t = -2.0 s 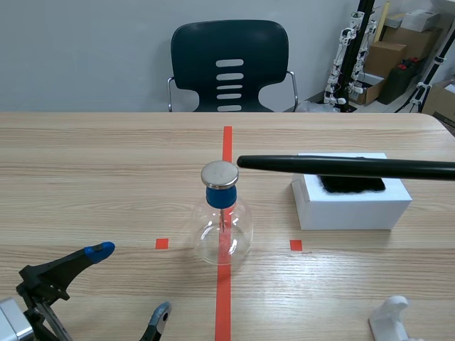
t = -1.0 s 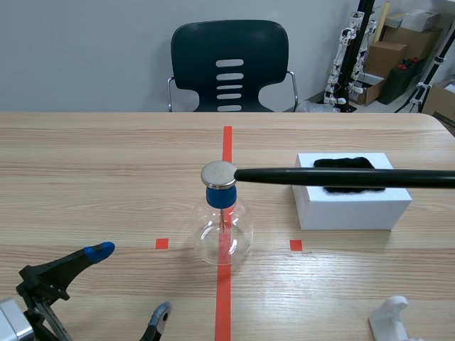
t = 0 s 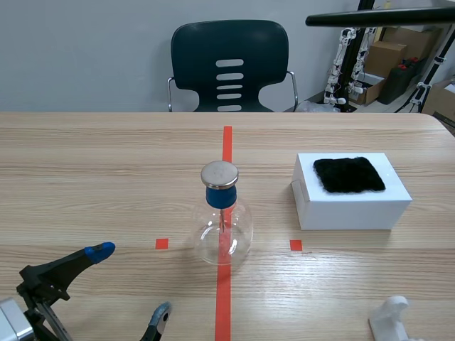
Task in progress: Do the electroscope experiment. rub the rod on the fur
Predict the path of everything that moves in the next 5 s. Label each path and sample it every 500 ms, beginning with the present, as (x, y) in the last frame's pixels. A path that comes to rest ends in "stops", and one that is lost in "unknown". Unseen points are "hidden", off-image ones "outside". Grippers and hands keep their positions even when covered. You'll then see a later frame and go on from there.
black rod: (384, 18) (395, 62) (405, 114) (410, 148) (411, 160) (406, 164) (405, 164) (402, 158) (397, 154) (399, 159) (397, 160)

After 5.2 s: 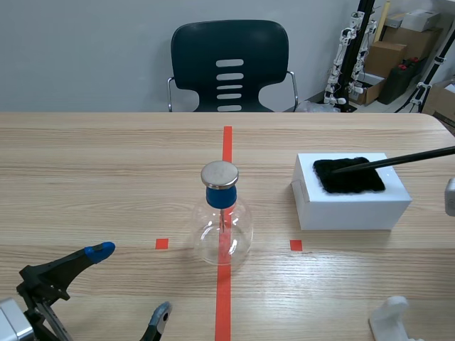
black rod: (396, 161) (406, 164) (399, 160) (406, 139) (403, 115) (382, 138) (361, 160) (352, 213) stops

